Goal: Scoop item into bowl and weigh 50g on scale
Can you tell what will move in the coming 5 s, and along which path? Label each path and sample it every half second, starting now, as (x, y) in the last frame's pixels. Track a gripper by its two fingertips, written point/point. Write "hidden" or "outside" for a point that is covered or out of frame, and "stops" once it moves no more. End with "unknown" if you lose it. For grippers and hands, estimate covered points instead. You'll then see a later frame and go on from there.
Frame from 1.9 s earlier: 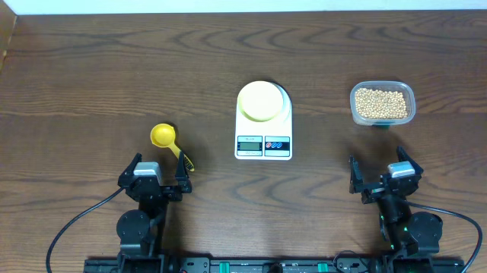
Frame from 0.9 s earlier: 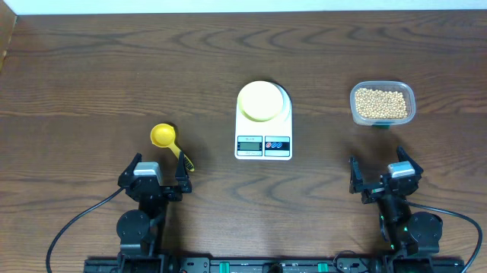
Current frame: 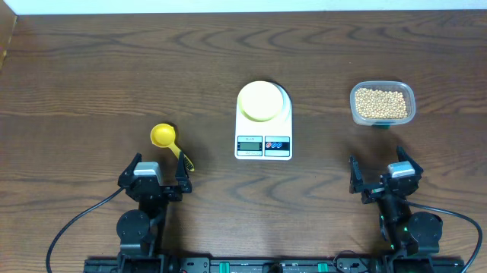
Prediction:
robot's left gripper: (141, 154)/(181, 154) (141, 154)/(181, 154) (141, 154)/(181, 154) (141, 154)/(180, 154) (126, 142)/(172, 143) (99, 136)/(150, 131) (109, 153)/(156, 143) (148, 135)/(187, 126) (130, 152)/(159, 131) (135, 163)/(157, 142) (146, 151)/(160, 138)

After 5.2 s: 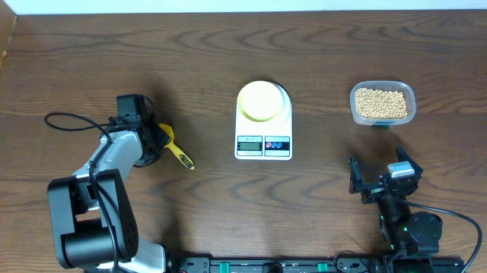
yellow measuring scoop: (169, 143) (167, 150) (167, 157) (181, 160) (200, 156) (220, 159) (239, 162) (247, 161) (250, 161) (253, 163) (255, 162)
robot's left gripper: (151, 147)/(157, 141) (150, 155)/(151, 154) (153, 156)/(153, 155) (158, 170)/(158, 169) (178, 159)/(179, 157) (205, 167)/(206, 165) (229, 165)/(230, 164) (233, 165)/(233, 163) (237, 166)/(238, 165) (240, 167)/(241, 166) (239, 169)/(242, 164)
robot's right gripper: (351, 157)/(394, 148) (351, 157)/(394, 148) (349, 158)/(390, 148) (329, 173)/(342, 165) (317, 166)/(328, 158) (258, 186)/(270, 171) (260, 168)/(270, 166) (259, 168)/(265, 168) (261, 168)/(263, 168) stops

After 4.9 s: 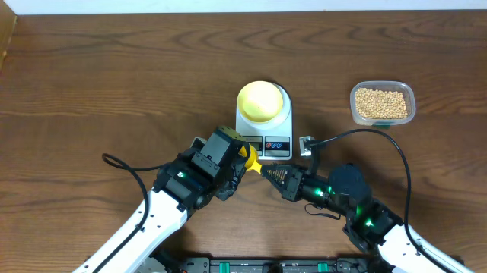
yellow measuring scoop: (253, 163) (263, 159) (333, 148) (341, 155) (314, 168) (319, 165) (336, 156) (353, 146) stops
robot's left gripper: (240, 167)/(241, 166) (223, 163)/(240, 141) (195, 159)/(225, 142) (239, 148)/(240, 148) (242, 155)/(244, 154) (249, 159)/(250, 159) (268, 148)/(270, 148) (269, 146)/(271, 146) (268, 142)/(269, 142) stops
robot's right gripper: (261, 169)/(261, 169) (272, 165)/(272, 165) (342, 157)/(342, 157) (358, 163)/(358, 163) (327, 176)/(327, 176) (332, 168)/(332, 168) (350, 157)/(350, 157) (359, 154)/(359, 154) stops

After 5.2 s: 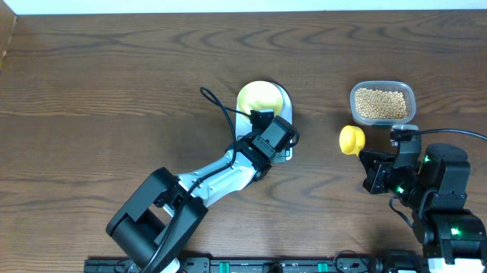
yellow measuring scoop: (355, 146) (355, 146) (355, 146) (355, 148) (354, 152) (353, 154) stops
robot's left gripper: (269, 142)/(270, 142) (270, 143)/(271, 143) (271, 145)/(273, 145) (251, 147)/(253, 147) (170, 154)/(212, 150) (186, 145)/(221, 174) (187, 145)/(221, 175) (191, 146)/(223, 177) (193, 149)/(219, 181) (185, 147)/(212, 178) (187, 146)/(214, 178)
robot's right gripper: (361, 153)/(361, 153) (361, 153)/(361, 153) (361, 153)/(361, 153) (361, 155)/(361, 155) (360, 158)/(360, 158) (359, 162)/(359, 162) (356, 163)/(356, 163) stops

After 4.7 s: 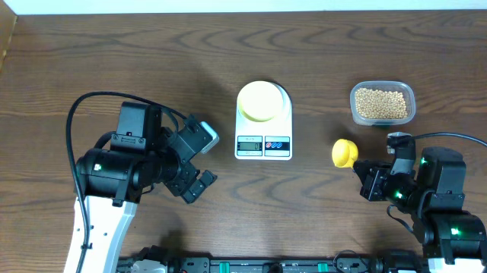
yellow measuring scoop: (349, 158) (351, 155) (397, 138) hidden hidden hidden hidden hidden (392, 101) (384, 102) (392, 104)
robot's right gripper: (355, 165)/(355, 165) (357, 162)/(357, 162) (396, 145)/(396, 145) (423, 131)/(423, 131) (417, 114)/(417, 114) (412, 104)/(412, 104) (408, 99)/(408, 99) (395, 99)/(395, 99) (378, 101)/(378, 101) (378, 103)/(378, 103) (389, 108)/(389, 108)

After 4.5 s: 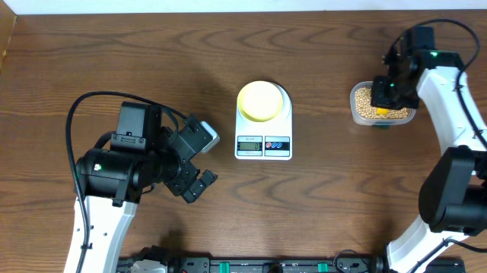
yellow measuring scoop: (384, 102) (392, 104) (400, 106) (406, 105) (408, 98) (410, 91) (392, 85) (345, 81) (300, 81) (275, 93) (272, 94)
robot's right gripper: (378, 103)/(378, 103) (389, 108)/(389, 108) (400, 109)/(400, 109) (414, 109)/(414, 109) (428, 106)/(428, 106) (425, 98)/(425, 98) (404, 90)/(404, 90) (351, 84)/(351, 84) (309, 84)/(309, 84) (283, 95)/(283, 95) (277, 100)/(277, 100)

